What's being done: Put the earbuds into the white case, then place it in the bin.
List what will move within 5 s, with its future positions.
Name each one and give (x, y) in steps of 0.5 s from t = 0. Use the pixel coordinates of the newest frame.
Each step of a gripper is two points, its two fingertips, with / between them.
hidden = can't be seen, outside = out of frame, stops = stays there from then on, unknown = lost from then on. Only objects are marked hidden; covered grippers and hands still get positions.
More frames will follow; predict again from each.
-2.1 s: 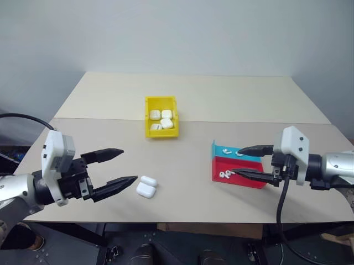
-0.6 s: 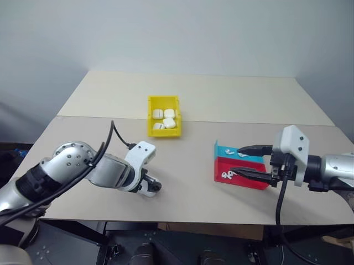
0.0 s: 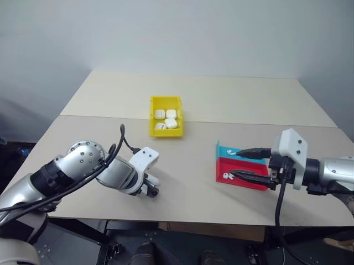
white earbud case: (149, 185) (145, 183) (132, 143) (165, 118) (187, 140) (184, 139) (183, 142) (182, 140) (181, 139) (186, 137) (199, 132)
white earbud: (230, 173) (230, 173) (230, 173) (230, 173) (230, 173) (230, 173) (230, 173) (230, 173) (230, 172) (232, 147) (227, 111)
left gripper: (137, 187)/(156, 193) (136, 185)/(152, 190) (125, 146)/(143, 150) (161, 115)/(175, 130) (185, 134)/(195, 158) (182, 134)/(193, 157) (181, 137)/(192, 159) (179, 136)/(192, 157) (179, 135)/(191, 156) (184, 132)/(195, 155) (196, 128)/(207, 151)
right gripper: (235, 153)/(229, 172) (236, 154)/(229, 171) (235, 150)/(228, 167) (237, 141)/(231, 157) (242, 155)/(240, 171) (234, 163)/(231, 175) (231, 167)/(230, 176) (229, 170)/(227, 176) (229, 170)/(228, 175) (231, 145)/(230, 149) (226, 107)/(223, 113)

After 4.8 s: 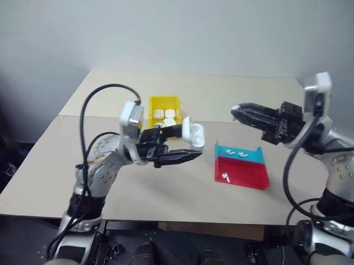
white earbud case: (194, 134) (206, 130) (207, 131) (205, 131) (188, 125) (182, 125) (180, 126) (177, 126) (175, 127) (175, 127) (179, 122)
white earbud: (235, 111) (216, 112) (212, 118) (208, 124) (191, 120) (184, 119) (181, 120) (178, 120) (176, 121) (175, 121) (181, 116)
white earbud: (227, 151) (227, 151) (227, 151) (227, 151) (227, 151) hidden hidden hidden hidden (225, 150) (225, 112)
left gripper: (191, 129)/(202, 152) (205, 126)/(215, 149) (205, 128)/(215, 150) (203, 127)/(213, 149) (185, 123)/(197, 142) (179, 122)/(192, 140) (176, 123)/(191, 141) (174, 124)/(189, 141) (172, 124)/(188, 141) (171, 124)/(188, 141) (176, 120)/(190, 137)
right gripper: (233, 107)/(231, 112) (214, 107)/(211, 113) (211, 112)/(207, 120) (216, 109)/(206, 127) (221, 115)/(217, 137) (222, 128)/(222, 145) (224, 141)/(225, 153) (224, 148)/(226, 155) (225, 149)/(226, 154) (224, 148)/(224, 152) (225, 110)/(223, 115)

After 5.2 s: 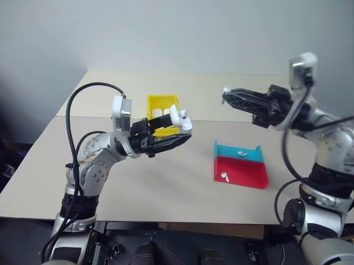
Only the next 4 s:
white earbud case: (181, 119) (192, 114) (192, 118) (192, 120) (194, 124) (201, 146) (193, 139) (180, 125) (168, 115)
white earbud: (183, 114) (195, 110) (195, 113) (194, 115) (196, 120) (205, 144) hidden hidden hidden
white earbud: (226, 93) (205, 112) (200, 116) (197, 120) (198, 126) (206, 150) hidden hidden hidden
left gripper: (179, 118)/(192, 135) (191, 113)/(202, 130) (190, 117)/(201, 134) (190, 119)/(201, 136) (192, 122)/(202, 139) (199, 139)/(209, 158) (190, 133)/(200, 151) (174, 118)/(187, 127) (159, 107)/(174, 105)
right gripper: (225, 91)/(222, 96) (204, 110)/(201, 116) (199, 114)/(195, 120) (198, 118)/(193, 126) (199, 125)/(193, 137) (178, 129)/(176, 132) (200, 130)/(198, 132) (207, 122)/(205, 125) (212, 124)/(211, 126)

